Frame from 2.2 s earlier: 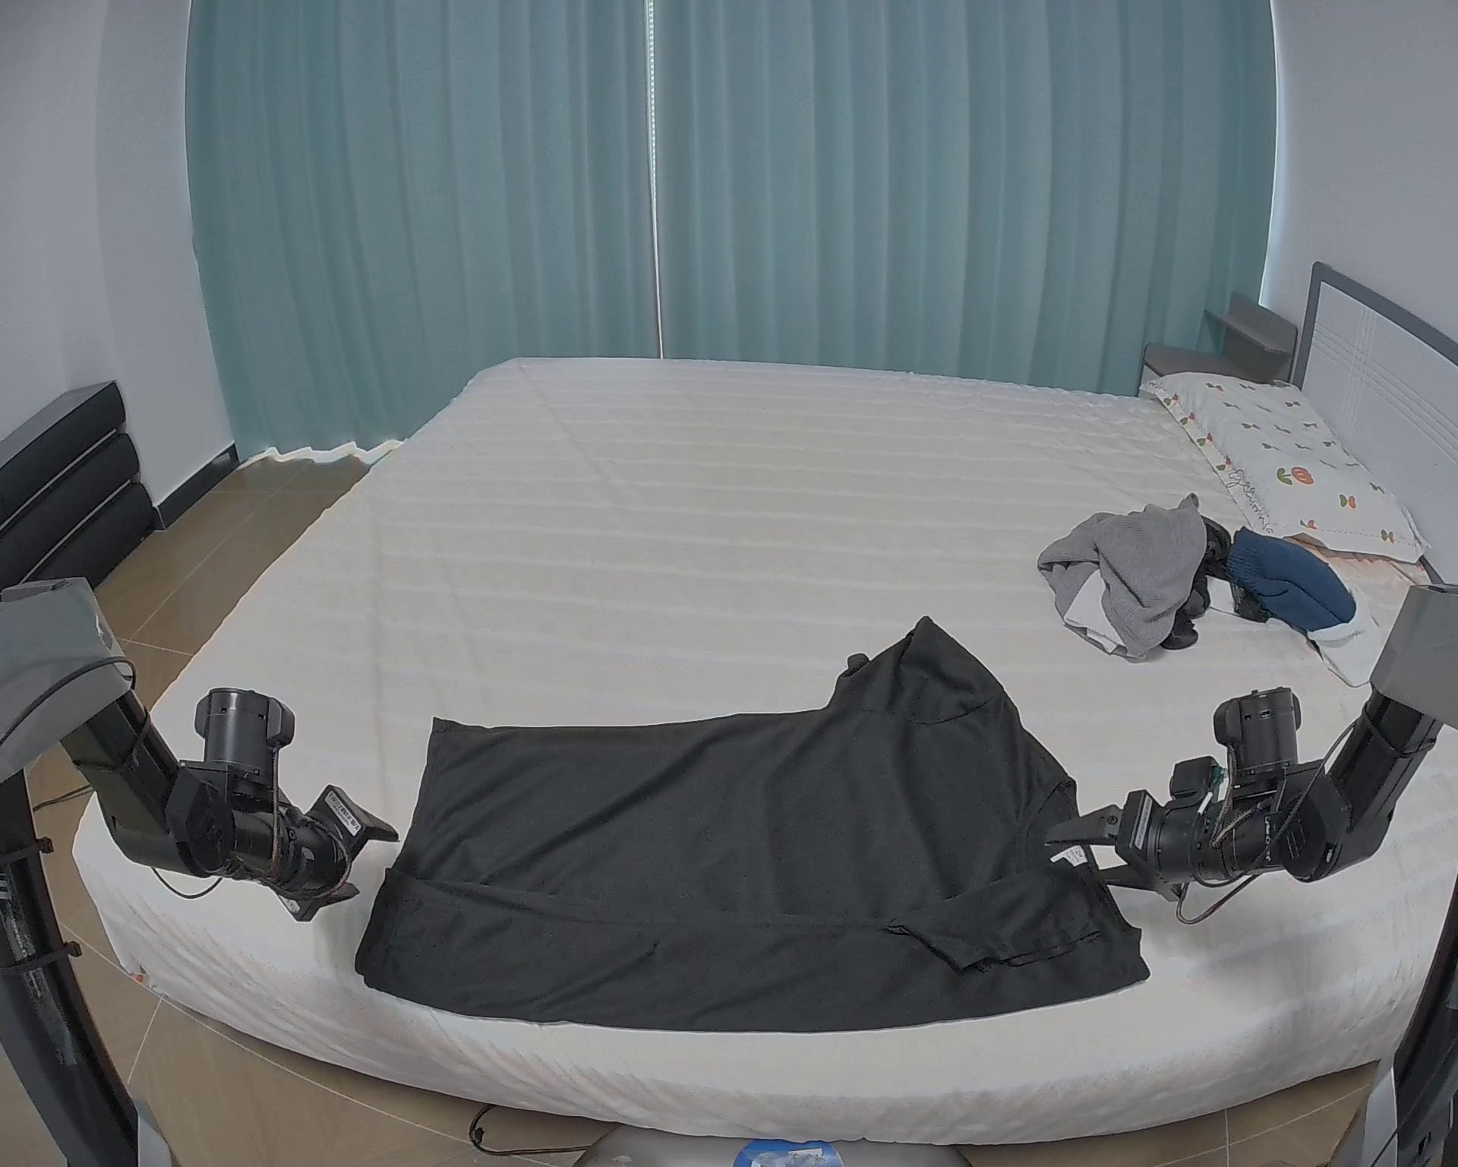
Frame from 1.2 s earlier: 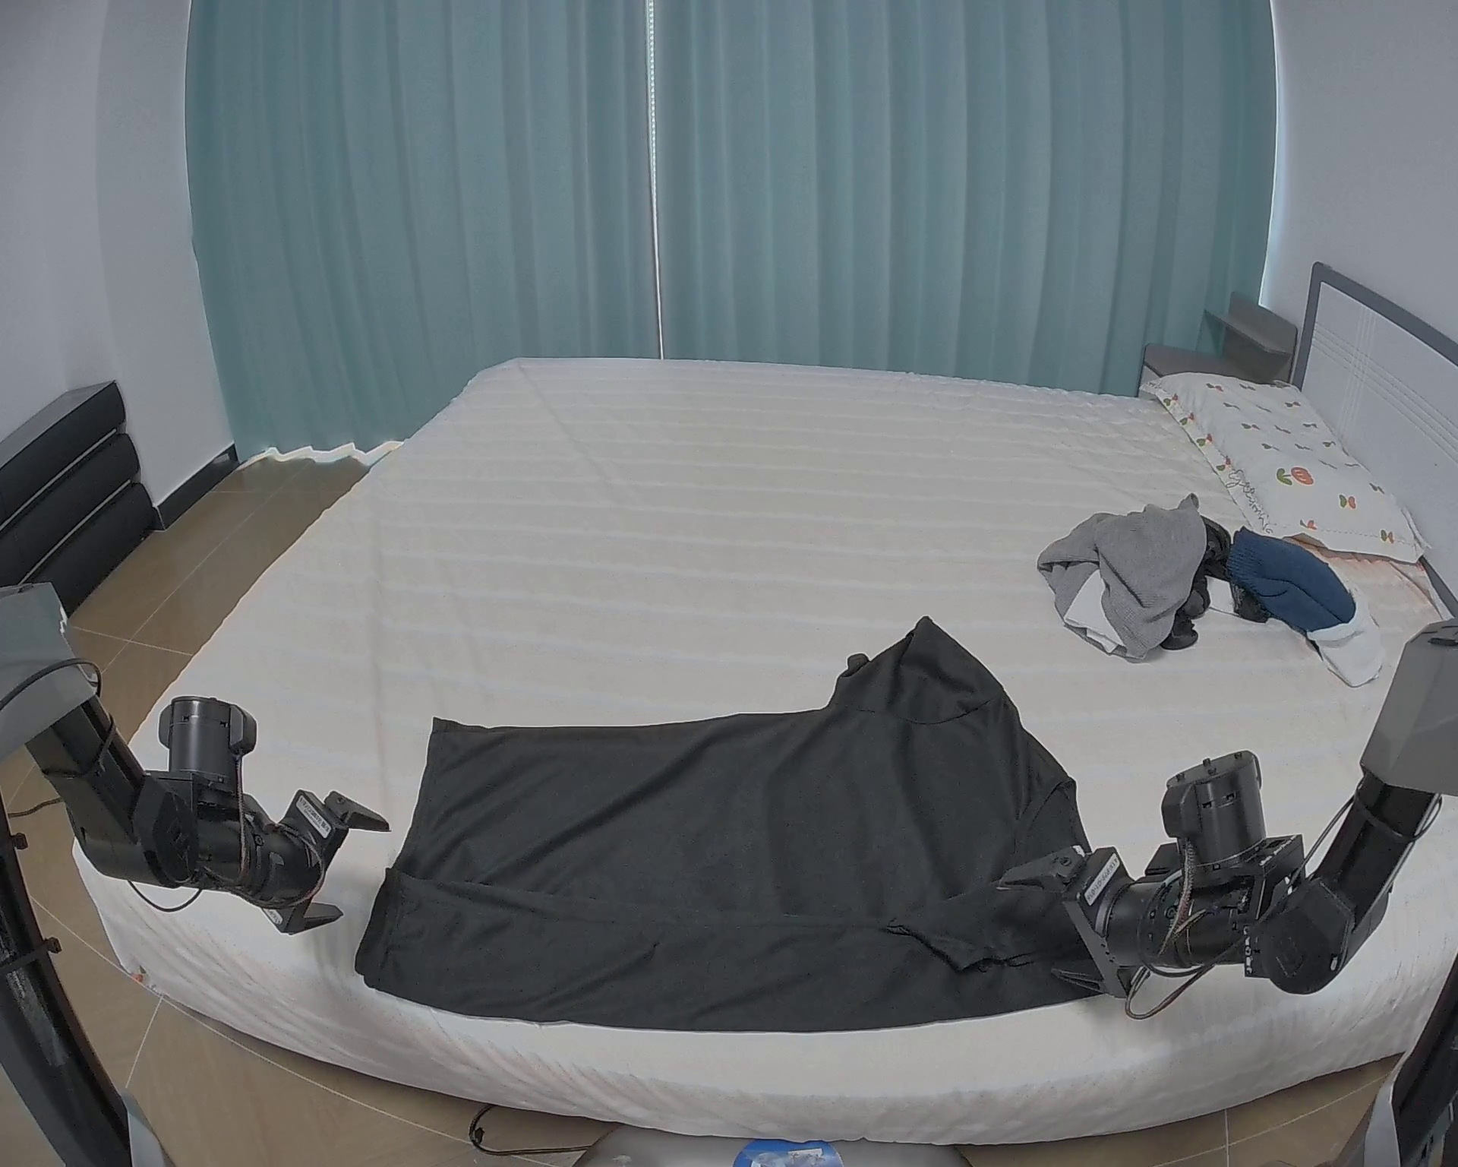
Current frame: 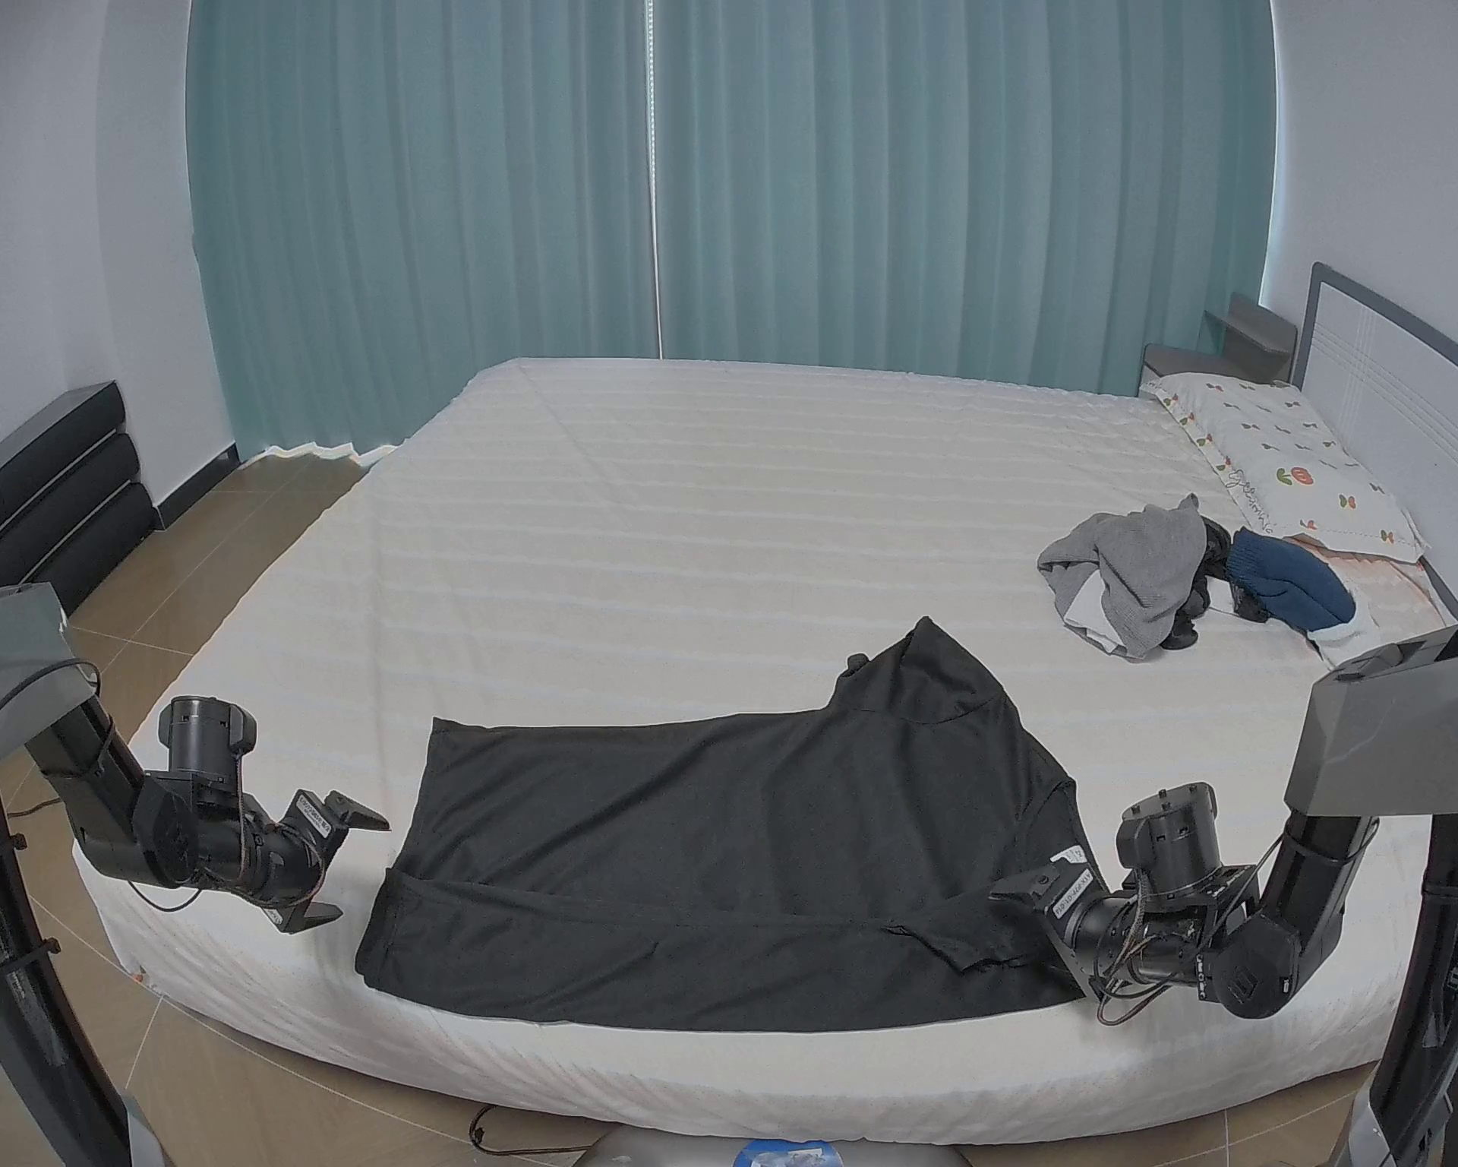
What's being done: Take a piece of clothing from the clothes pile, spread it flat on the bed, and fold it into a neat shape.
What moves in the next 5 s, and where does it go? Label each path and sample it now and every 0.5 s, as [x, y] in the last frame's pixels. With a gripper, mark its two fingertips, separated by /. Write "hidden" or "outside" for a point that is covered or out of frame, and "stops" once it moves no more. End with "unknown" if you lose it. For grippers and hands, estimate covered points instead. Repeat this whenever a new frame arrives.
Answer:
black T-shirt: [765, 862] [765, 862] [768, 864] [768, 864] [768, 864] [768, 864] [768, 864] [788, 868] [791, 880] [792, 893] [793, 896]
robot's left gripper: [339, 909]/[385, 827] [339, 910]/[385, 828] [339, 913]/[385, 832] [339, 914]/[385, 832] [340, 913]/[385, 832] [339, 911]/[385, 829] [335, 906]/[379, 822] [338, 906]/[382, 822] [348, 906]/[395, 823] [369, 839]/[418, 754] [417, 746]/[469, 675]
robot's right gripper: [1004, 885]/[1043, 946] [1031, 911]/[1034, 915] [1030, 943]/[1035, 949] [1017, 908]/[1073, 981] [988, 841]/[1042, 918] [1027, 840]/[1074, 916] [1062, 802]/[1093, 892] [1063, 793]/[1093, 884] [1060, 788]/[1091, 879] [1058, 791]/[1090, 881] [1051, 804]/[1082, 894]

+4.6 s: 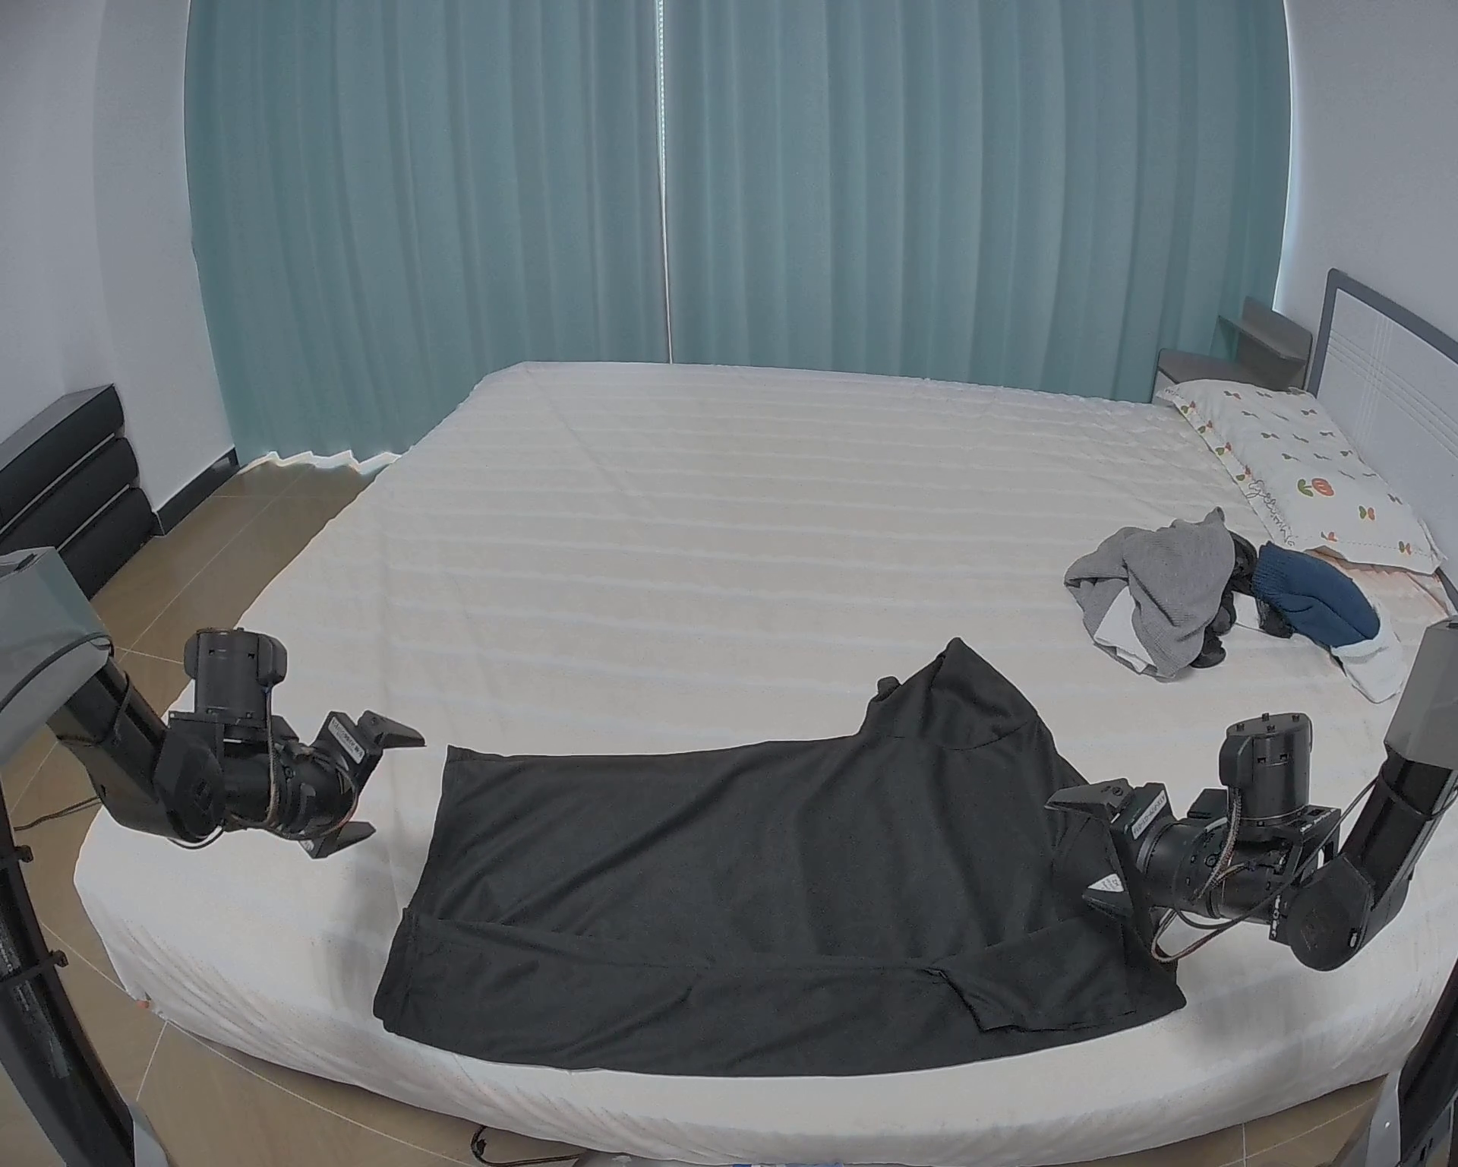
black T-shirt: [793, 896] [793, 896] [793, 895] [790, 890] [786, 884] [786, 884] [785, 884] [782, 880] [779, 866] stops
robot's left gripper: [377, 815]/[426, 731] [425, 749]/[481, 687] [447, 773]/[505, 722] [458, 746]/[462, 743] [447, 726]/[450, 722] [444, 729]/[447, 725] [444, 733]/[447, 730] [439, 730]/[442, 726] [430, 717]/[433, 713] [430, 703]/[433, 698] [427, 714]/[430, 711]
robot's right gripper: [1058, 793]/[1089, 883] [1050, 808]/[1080, 898] [1072, 795]/[1094, 888] [1061, 783]/[1091, 869] [1011, 687]/[1065, 741] [974, 663]/[1041, 681] [974, 673]/[1006, 680] [1007, 658]/[1010, 660] [1054, 643]/[1057, 645] [1079, 624]/[1082, 626] [1084, 648]/[1087, 650]

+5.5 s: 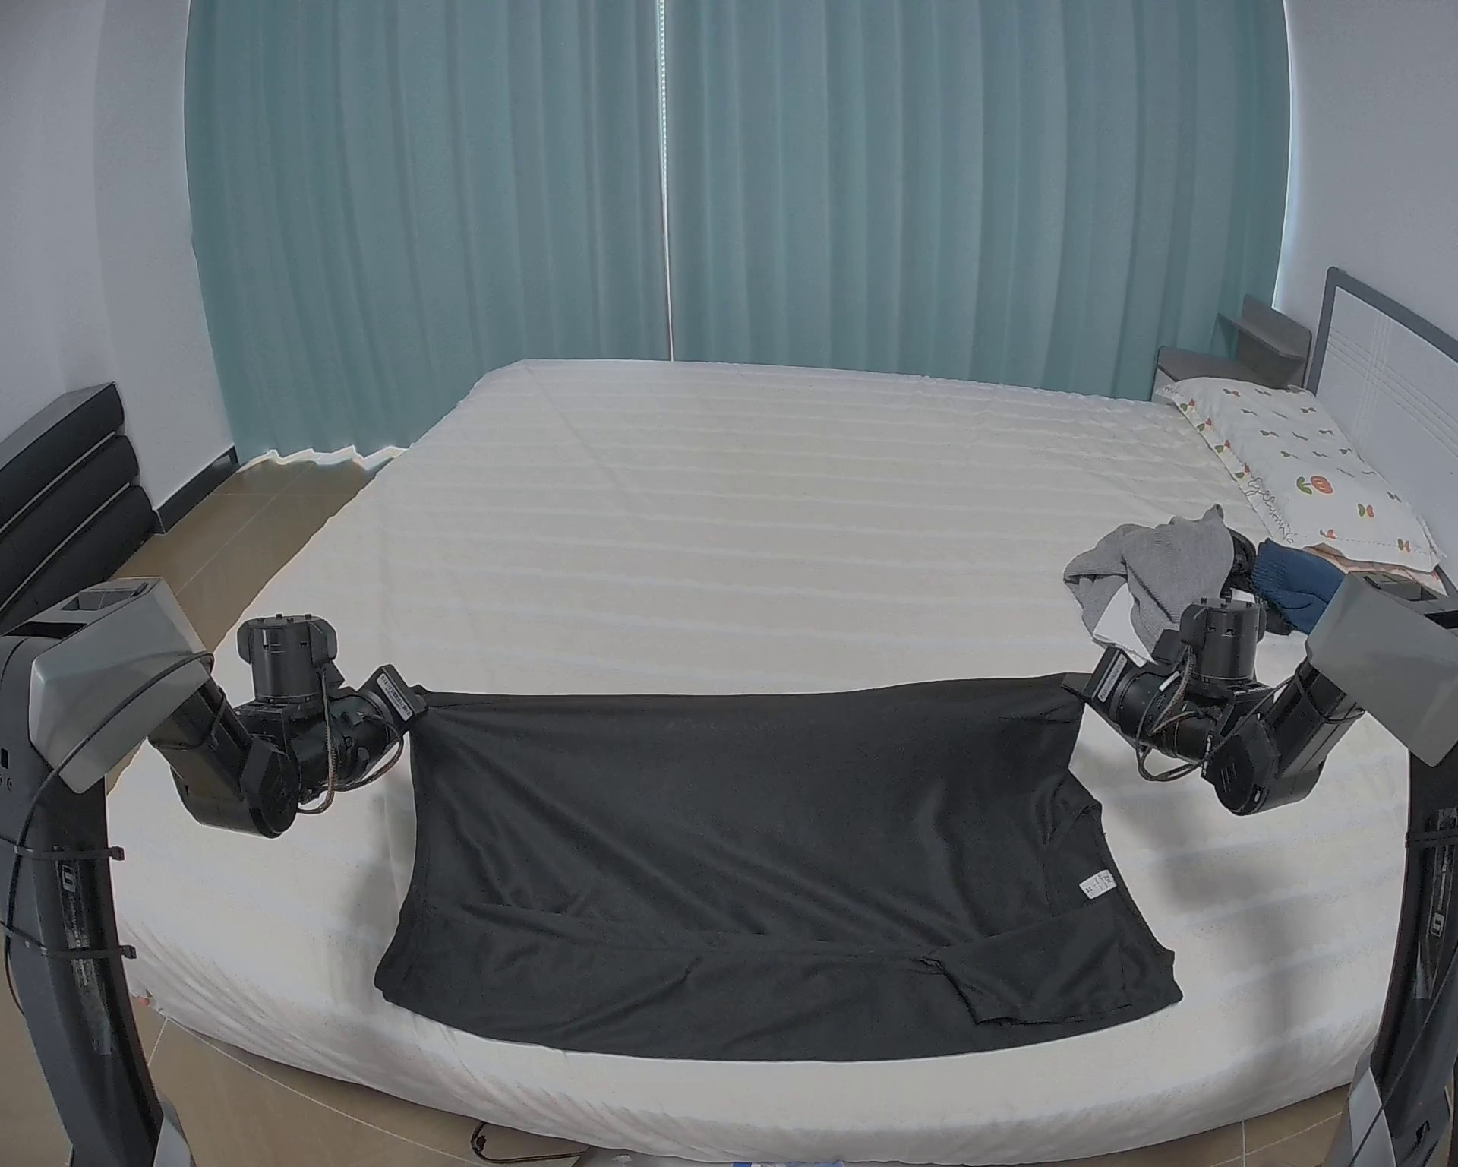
black T-shirt: [770, 864] [770, 875] [770, 887] [775, 912] [784, 932] stops
robot's left gripper: [413, 707]/[416, 703] [413, 701]/[416, 697] [415, 738]/[419, 735] [408, 807]/[413, 806] [415, 859]/[428, 856] [385, 866]/[466, 838] [388, 858]/[456, 803] [385, 864]/[452, 809] [382, 864]/[449, 809] [399, 857]/[464, 798] [430, 820]/[434, 816]
robot's right gripper: [1078, 665]/[1081, 668] [1085, 658]/[1088, 661] [1095, 723]/[1098, 726] [1108, 803]/[1111, 804] [1090, 859]/[1108, 865] [1080, 804]/[1138, 838] [1050, 835]/[1110, 872] [1057, 854]/[1082, 869] [1094, 873]/[1097, 875] stops

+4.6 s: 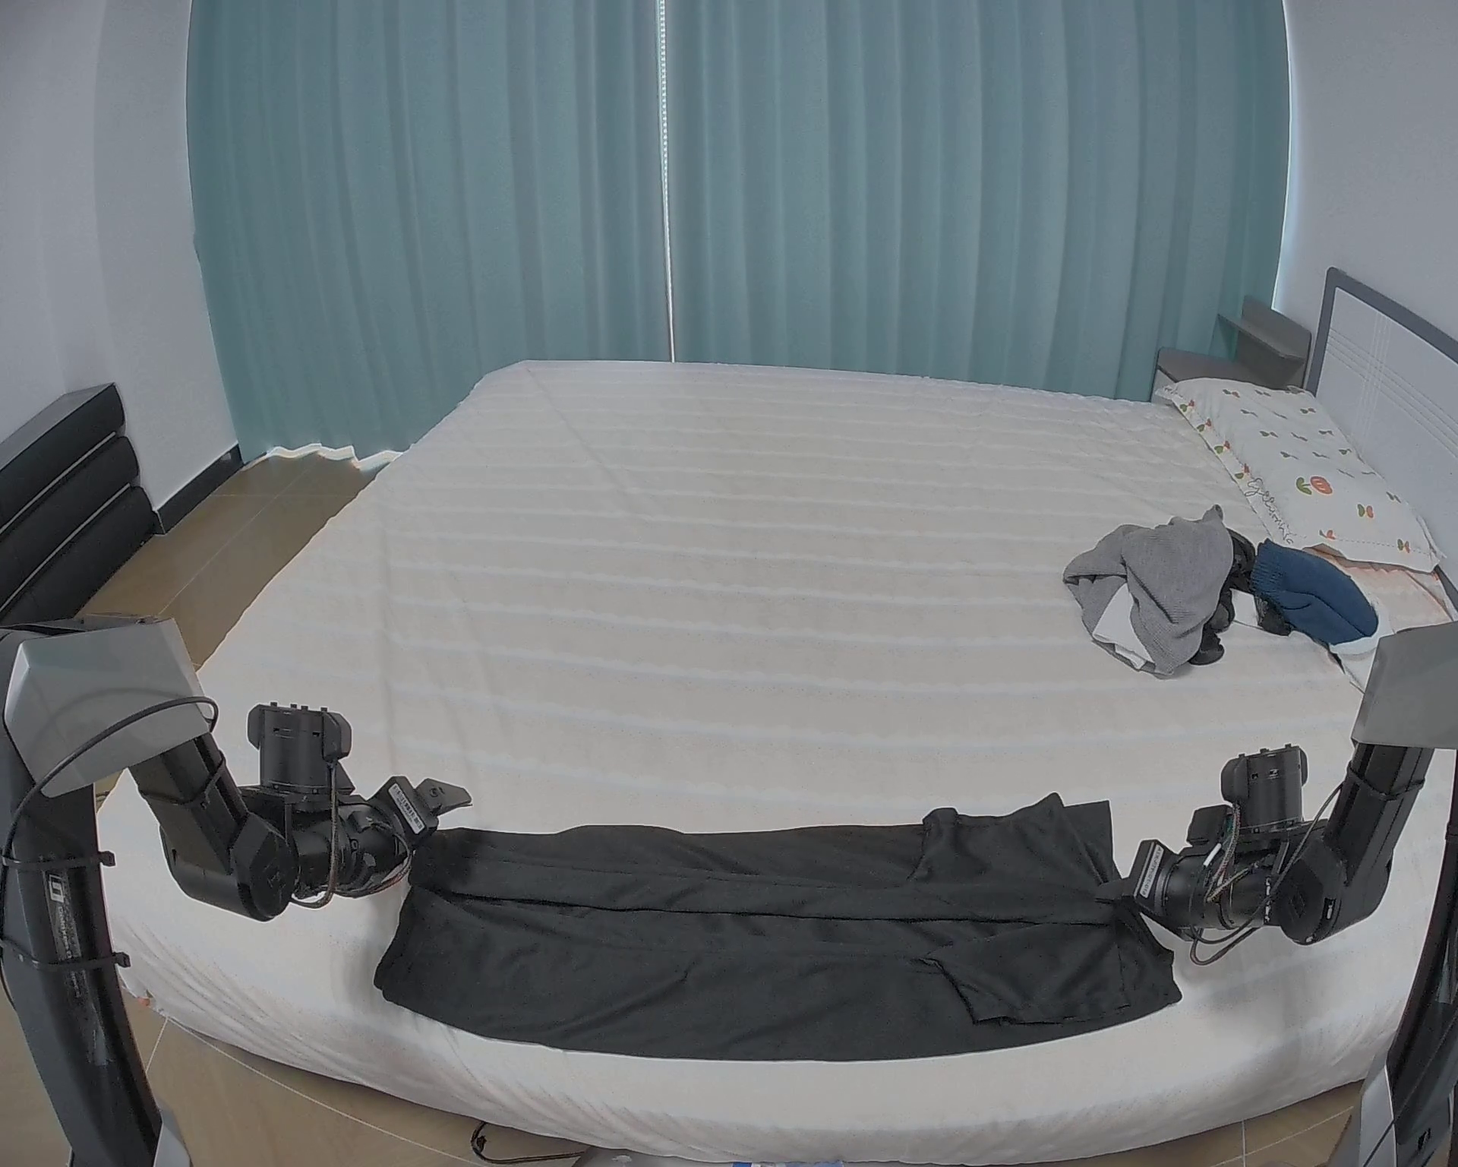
black T-shirt: [786, 935] [784, 935] [770, 912] [771, 870] [777, 898] [788, 905] [788, 905] [789, 905] [787, 907] [775, 914] [770, 916]
robot's left gripper: [408, 855]/[468, 802] [426, 815]/[430, 811] [402, 731]/[405, 726] [402, 701]/[405, 697] [402, 759]/[406, 755] [381, 815]/[439, 778] [357, 868]/[422, 814] [390, 883]/[454, 827] [392, 908]/[396, 906] [369, 951]/[374, 949] [347, 964]/[385, 951]
robot's right gripper: [1104, 883]/[1108, 885] [1103, 876]/[1107, 878] [1101, 794]/[1104, 797] [1086, 716]/[1089, 720] [1095, 820]/[1098, 823] [1059, 848]/[1117, 882] [1092, 820]/[1136, 889] [1108, 816]/[1149, 889] [1120, 822]/[1159, 896] stops

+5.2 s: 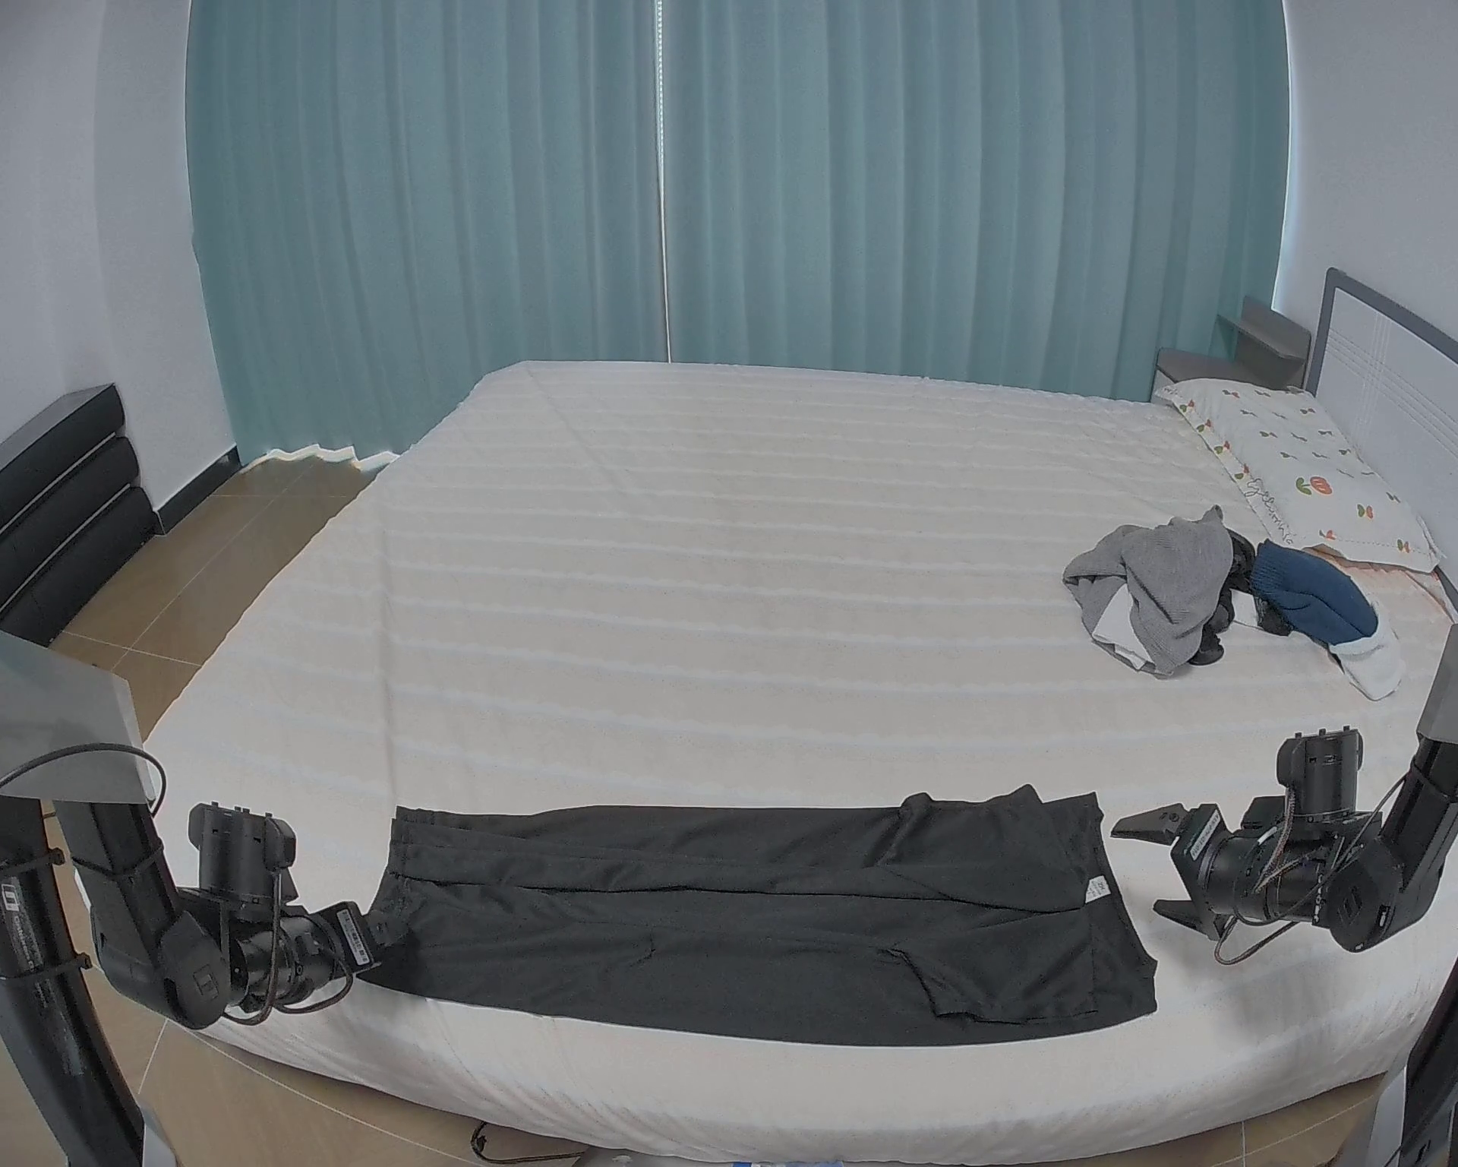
black T-shirt: [770, 916] [770, 916] [769, 916] [765, 913] [762, 910] [759, 908] [759, 907] [759, 907] [751, 880] [746, 856] [748, 855]
robot's left gripper: [315, 951]/[397, 920] [329, 840]/[404, 794] [380, 837]/[452, 795] [417, 819]/[422, 816] [402, 772]/[405, 769] [401, 750]/[404, 747] [400, 750]/[404, 746] [397, 746]/[400, 743] [391, 678]/[394, 674] [377, 650]/[380, 646] [387, 657]/[389, 653]
robot's right gripper: [1122, 820]/[1161, 894] [1120, 820]/[1159, 894] [1115, 817]/[1155, 891] [1112, 795]/[1150, 871] [1066, 784]/[1106, 876] [1014, 822]/[1061, 910] [1012, 826]/[1046, 896] [1030, 845]/[1033, 850] [1041, 703]/[1043, 708] [1058, 690]/[1060, 695] [1048, 642]/[1051, 647]

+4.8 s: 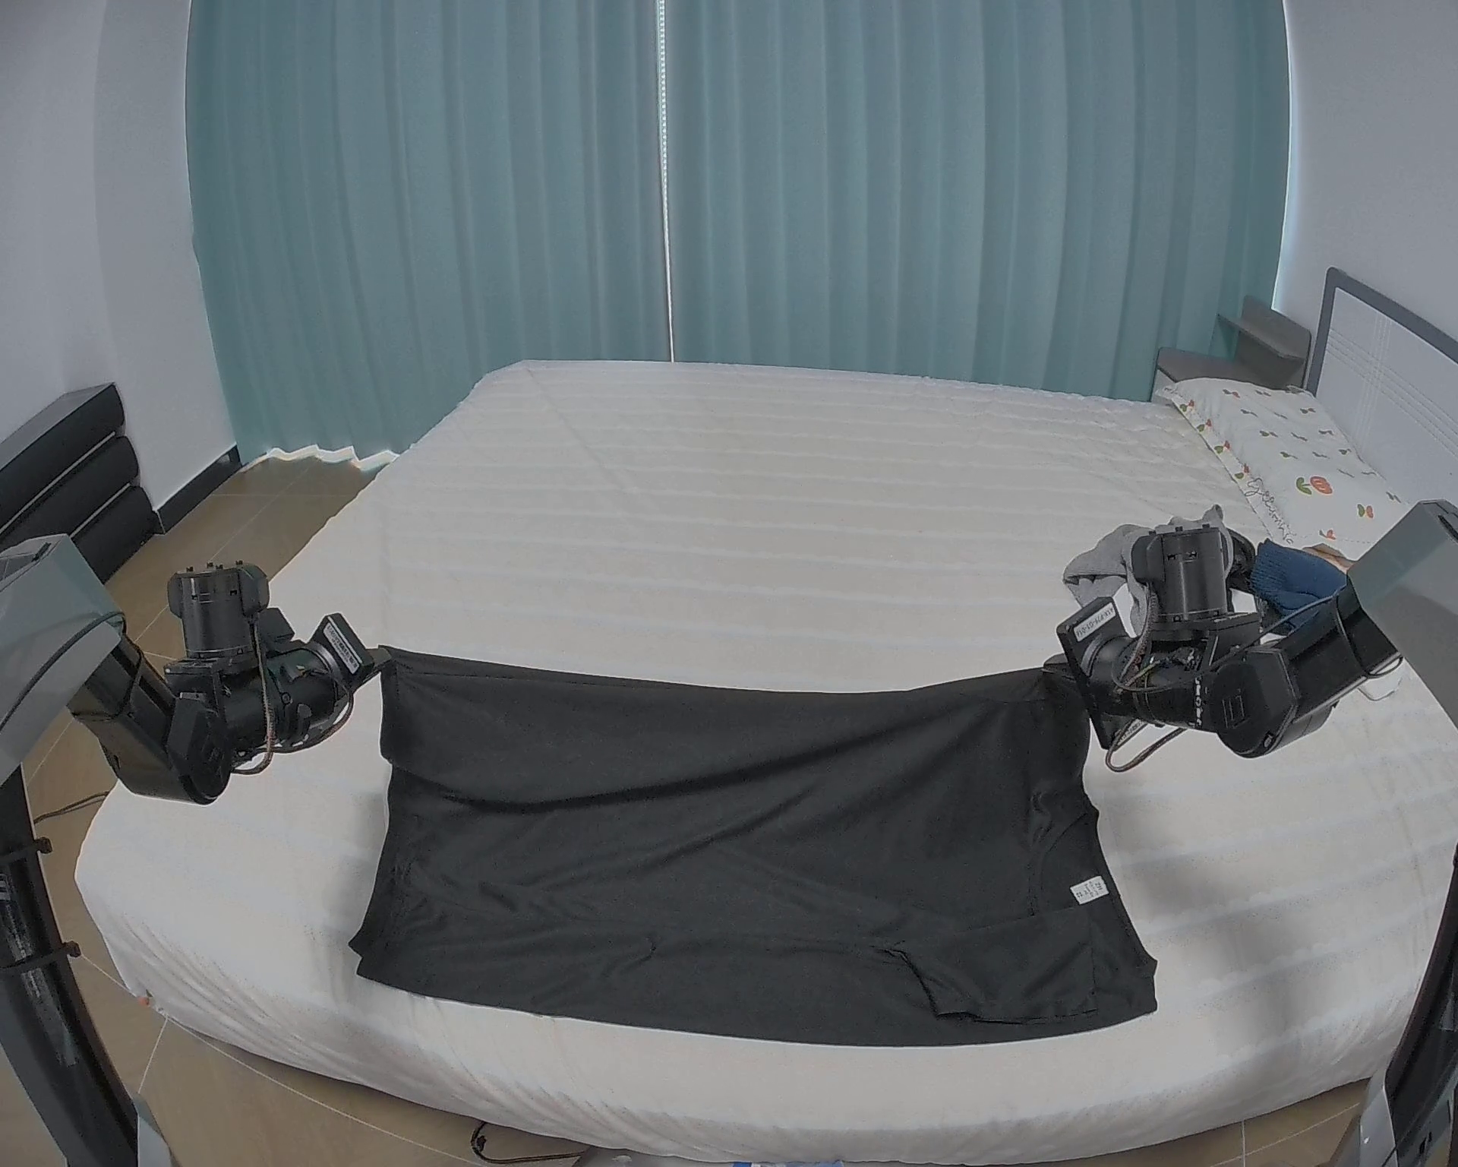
black T-shirt: [747, 850] [748, 862] [750, 873] [760, 892] [770, 912] stops
robot's left gripper: [385, 666]/[388, 662] [385, 662]/[387, 658] [383, 724]/[386, 722] [383, 810]/[387, 809] [387, 853]/[392, 852] [385, 845]/[389, 844] [382, 842]/[386, 840] stops
robot's right gripper: [1053, 650]/[1055, 655] [1042, 656]/[1044, 661] [1052, 716]/[1055, 721] [1059, 842]/[1063, 846] [1049, 893]/[1053, 897] [1062, 849]/[1066, 854] [1038, 803]/[1097, 874] [1025, 804]/[1073, 862] [1053, 834]/[1056, 837] [1086, 830]/[1089, 834] [1092, 881]/[1095, 884]

